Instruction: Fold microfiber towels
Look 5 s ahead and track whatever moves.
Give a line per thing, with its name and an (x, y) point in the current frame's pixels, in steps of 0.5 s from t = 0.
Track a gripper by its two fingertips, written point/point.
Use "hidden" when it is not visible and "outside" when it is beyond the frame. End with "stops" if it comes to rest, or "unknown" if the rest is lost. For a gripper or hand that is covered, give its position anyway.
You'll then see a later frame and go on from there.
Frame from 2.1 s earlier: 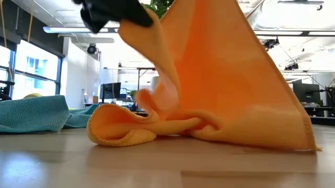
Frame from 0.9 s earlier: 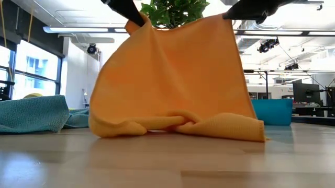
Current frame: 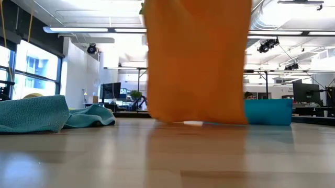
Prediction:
orange microfiber towel: (197, 55) (163, 55) (184, 65) (179, 63) (183, 64) (192, 68) (200, 78) (194, 95) (189, 111) (187, 118) (188, 123)
robot's left gripper: outside outside outside outside outside (148, 22)/(148, 22) (125, 25)/(125, 25) (124, 84)/(124, 84) (132, 92)/(132, 92) (133, 93)/(133, 93) (124, 90)/(122, 94)
robot's right gripper: outside outside outside outside (242, 4)/(242, 4) (291, 41)/(291, 41) (286, 41)/(286, 41) (238, 68)/(238, 68) (232, 87)/(232, 87) (230, 95)/(230, 95) (242, 97)/(241, 93)

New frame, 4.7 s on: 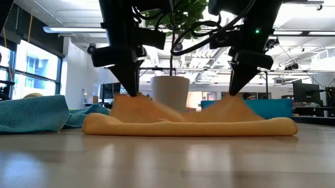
orange microfiber towel: (187, 120) (189, 124) (189, 125) (189, 127) (193, 128) (196, 128) (200, 128) (208, 127) (225, 126) (240, 123) (252, 115)
robot's left gripper: (135, 92)/(134, 93) (112, 94)/(107, 96) (123, 106)/(118, 108) (104, 131)/(101, 133) (113, 132)/(110, 132) (117, 131)/(114, 132) (123, 130)/(120, 130) (123, 129)/(121, 129) (114, 119)/(112, 120) (118, 107)/(116, 107) (101, 90)/(97, 91)
robot's right gripper: (231, 95)/(230, 94) (248, 90)/(245, 87) (254, 104)/(253, 104) (259, 113)/(261, 114) (254, 115)/(260, 117) (245, 121)/(252, 127) (240, 128)/(245, 131) (242, 130)/(243, 130) (254, 129)/(254, 129) (268, 107)/(268, 107) (263, 86)/(263, 86)

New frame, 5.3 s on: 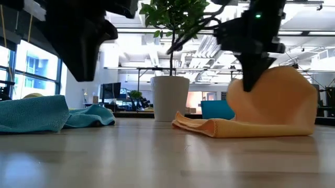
orange microfiber towel: (259, 110) (251, 110) (244, 112) (239, 117) (236, 121) (236, 122) (236, 122) (236, 122) (236, 120) (232, 114) (217, 109)
robot's left gripper: (91, 76)/(85, 77) (69, 71)/(59, 71) (63, 69)/(53, 69) (54, 66)/(42, 67) (54, 66)/(42, 67) (54, 66)/(42, 67) (53, 66)/(42, 67) (56, 66)/(46, 66) stops
robot's right gripper: (246, 91)/(246, 91) (225, 94)/(225, 94) (213, 96)/(213, 96) (195, 91)/(202, 92) (226, 100)/(231, 98) (217, 99)/(220, 100) (235, 100)/(233, 99) (235, 119)/(230, 112) (229, 120)/(227, 118) (219, 91)/(219, 91) (203, 86)/(203, 86)

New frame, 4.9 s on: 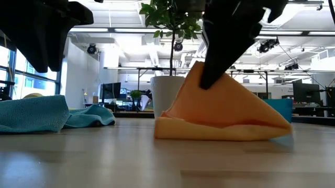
orange microfiber towel: (220, 110) (207, 112) (202, 122) (202, 122) (202, 122) (202, 123) (199, 124) (203, 104) (213, 71) (232, 55) (237, 63)
robot's left gripper: (56, 66)/(46, 66) (52, 65)/(41, 65) (53, 65)/(42, 65) (69, 57)/(57, 54) (57, 49)/(41, 45) (41, 40)/(22, 34) (31, 33)/(10, 27) (37, 32)/(18, 27) (19, 34)/outside (36, 31)/(15, 24) (79, 24)/(69, 21)
robot's right gripper: (203, 88)/(203, 88) (182, 91)/(182, 91) (199, 90)/(197, 91) (227, 111)/(216, 106) (205, 92)/(199, 87) (207, 128)/(205, 121) (203, 142)/(203, 135) (200, 139)/(200, 139) (200, 22)/(200, 22) (223, 5)/(223, 5) (237, 38)/(237, 38)

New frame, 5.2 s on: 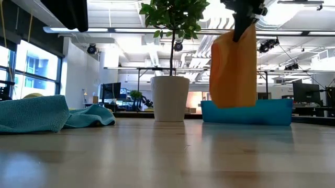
orange microfiber towel: (233, 69) (251, 74) (263, 71) (273, 70) (281, 72) (286, 73) (305, 77) (297, 94) (278, 98) (257, 98) (239, 98)
teal plastic bin: (247, 112) (247, 112) (247, 112) (247, 112) (247, 112) (247, 112) (247, 112) (247, 112) (245, 112) (240, 112) (232, 112)
robot's left gripper: (86, 26)/(77, 24) (73, 33)/(65, 34) (69, 32)/(60, 32) (69, 32)/(61, 33) (73, 33)/(65, 34) (72, 32)/(63, 33) (73, 32)/(64, 33) (75, 31)/(66, 33) stops
robot's right gripper: (235, 42)/(235, 42) (252, 48)/(252, 48) (259, 49)/(259, 49) (274, 44)/(274, 44) (277, 47)/(277, 47) (285, 51)/(285, 51) (295, 54)/(295, 54) (295, 75)/(295, 75) (250, 76)/(250, 76) (228, 94)/(228, 94) (214, 89)/(214, 89)

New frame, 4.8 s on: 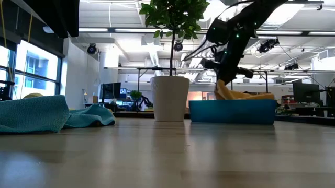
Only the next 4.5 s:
orange microfiber towel: (243, 98) (233, 100) (227, 101) hidden hidden hidden hidden hidden hidden hidden
green microfiber towel: hidden hidden hidden hidden hidden hidden hidden hidden (285, 122) (270, 119)
gray microfiber towel: hidden hidden hidden hidden hidden hidden hidden hidden (244, 116) (226, 116)
robot's left gripper: (76, 32)/(67, 33) (73, 31)/(64, 32) (73, 30)/(63, 31) (71, 30)/(62, 31) (77, 31)/(69, 32) (79, 31)/(71, 32) (92, 28)/(86, 29) (94, 27)/(89, 28) (99, 27)/(95, 28) (102, 31)/(98, 31)
robot's right gripper: (217, 90)/(217, 90) (215, 90)/(215, 90) (204, 93)/(204, 93) (199, 81)/(207, 83) (250, 68)/(254, 77) outside outside outside outside (221, 79)/(223, 78)

